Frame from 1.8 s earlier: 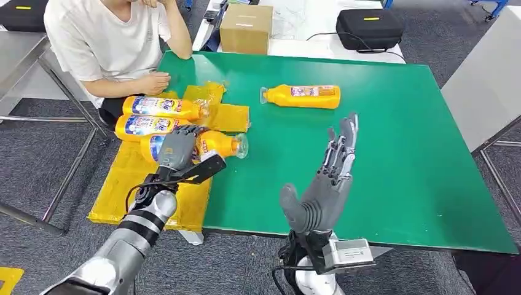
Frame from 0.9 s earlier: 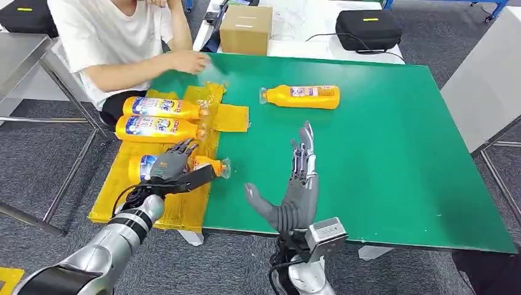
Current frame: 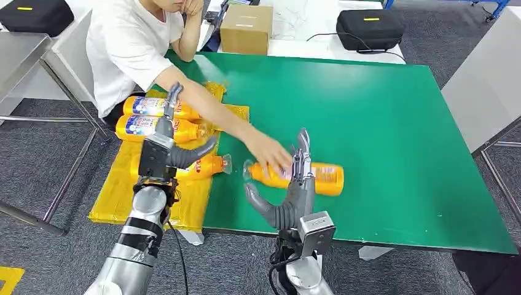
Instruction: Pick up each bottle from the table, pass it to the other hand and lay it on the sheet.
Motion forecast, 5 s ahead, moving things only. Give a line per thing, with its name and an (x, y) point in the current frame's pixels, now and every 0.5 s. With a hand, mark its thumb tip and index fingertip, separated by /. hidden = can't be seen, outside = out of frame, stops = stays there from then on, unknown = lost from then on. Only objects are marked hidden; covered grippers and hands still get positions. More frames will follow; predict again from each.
orange detergent bottle: (179, 166) (179, 164) (162, 156) (151, 151) stops
orange detergent bottle: (296, 176) (296, 181) (296, 183) (296, 182) (306, 179) (312, 181) (314, 178) (315, 174) (316, 170) (309, 166) (296, 160)
small black and white device: hidden hidden (506, 226) (500, 218) (505, 205) (510, 198) (500, 197) (486, 196) (474, 197) (494, 204) (516, 207)
left robot hand: (216, 139)/(179, 84) (184, 143)/(122, 89) (175, 148)/(107, 92) (184, 152)/(123, 96) (188, 155)/(134, 99) (187, 159)/(137, 105) (189, 161)/(140, 107) (191, 163)/(145, 108) (193, 163)/(149, 108) (198, 162)/(158, 107) (209, 171)/(176, 115)
right robot hand: (248, 185)/(304, 129) (267, 209)/(301, 154) (279, 222)/(305, 168) (287, 212)/(313, 166) (295, 204)/(317, 164) (298, 201)/(322, 159) (307, 196)/(329, 156) (318, 190)/(336, 155) (327, 184)/(341, 154) (324, 182)/(338, 156) (310, 189)/(323, 159)
seated person's left hand (as seen in image): (267, 177)/(291, 168) (202, 166)/(219, 170) (155, 149)/(167, 162) (121, 100)/(129, 109) (131, 97)/(130, 108) (134, 100)/(131, 112) (135, 86)/(135, 96) (137, 68)/(141, 75) (150, 50)/(157, 54) (178, 61)/(184, 71) (173, 72)/(179, 83)
seated person's right hand (as seen in image): (182, 7)/(185, 11) (160, 5)/(164, 9) (144, 3)/(149, 7) outside outside outside outside outside (140, 69)/(134, 79) (163, 71)/(160, 81) (167, 72)/(167, 86)
second person's hand: outside outside (506, 239)/(484, 219) (496, 230)/(477, 210) (499, 218)/(483, 196) (504, 211)/(492, 188) (495, 209)/(483, 188) (481, 208)/(470, 189) (469, 209)/(458, 191) (492, 213)/(477, 201) (512, 220)/(504, 213)

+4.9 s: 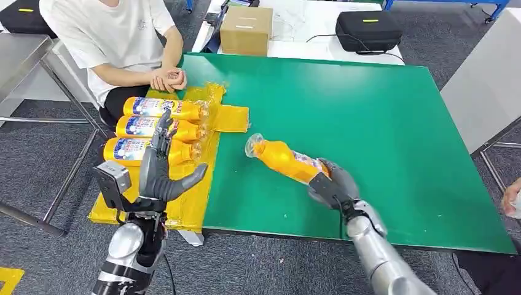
orange detergent bottle: (293, 162) (308, 149) (282, 146) (236, 158) (219, 163) (217, 160) (214, 157) (209, 153) (203, 143) (196, 130) (185, 151)
small black and white device: (516, 207) hidden hidden hidden hidden hidden hidden hidden hidden (511, 290) (513, 281)
left robot hand: (204, 165)/(169, 109) (229, 195)/(202, 138) (248, 212)/(223, 153) (250, 206)/(218, 150) (245, 194)/(211, 139) (243, 186)/(210, 125) (241, 177)/(206, 116) (235, 171)/(195, 121) (226, 160)/(186, 120) (217, 149)/(178, 117) (205, 166)/(182, 137)
right robot hand: (312, 191)/(321, 160) (305, 182)/(331, 156) (277, 179)/(306, 148) (244, 190)/(264, 152) (231, 195)/(246, 154) (228, 192)/(241, 150) (224, 190)/(238, 146) (218, 197)/(241, 140) (247, 187)/(275, 130) (284, 172)/(317, 119) (294, 179)/(331, 120)
seated person's left hand (as seen in image): (175, 72)/(181, 82) (165, 73)/(173, 85) (162, 71)/(173, 82) (164, 67)/(174, 79) stops
second person's hand: (511, 212)/(503, 205) (516, 255)/(509, 243) outside outside outside outside outside outside outside (498, 291)/(481, 287) (505, 282)/(488, 277)

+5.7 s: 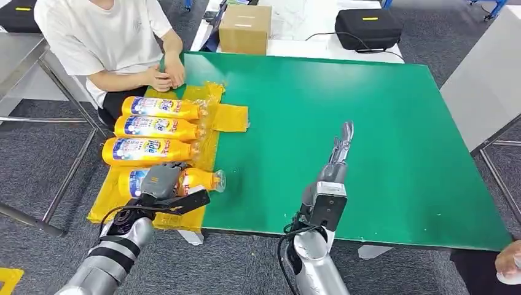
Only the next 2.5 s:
small black and white device: (515, 269) (510, 265) (512, 271) (518, 271) hidden (516, 289)
left robot hand: (189, 191)/(188, 165) (189, 188)/(186, 154) (193, 186)/(188, 146) (215, 176)/(193, 117) (219, 164)/(183, 99) (219, 163)/(182, 99)
seated person's left hand (as seen in image): (160, 67)/(171, 77) (178, 30)/(185, 37) (194, 27)/(201, 30) (195, 29)/(203, 32) stops
second person's hand: (514, 271)/(497, 264) (506, 267)/(491, 262) (506, 275)/(490, 268) (512, 277)/(498, 267) (520, 275)/(514, 265) (517, 282)/(505, 275)

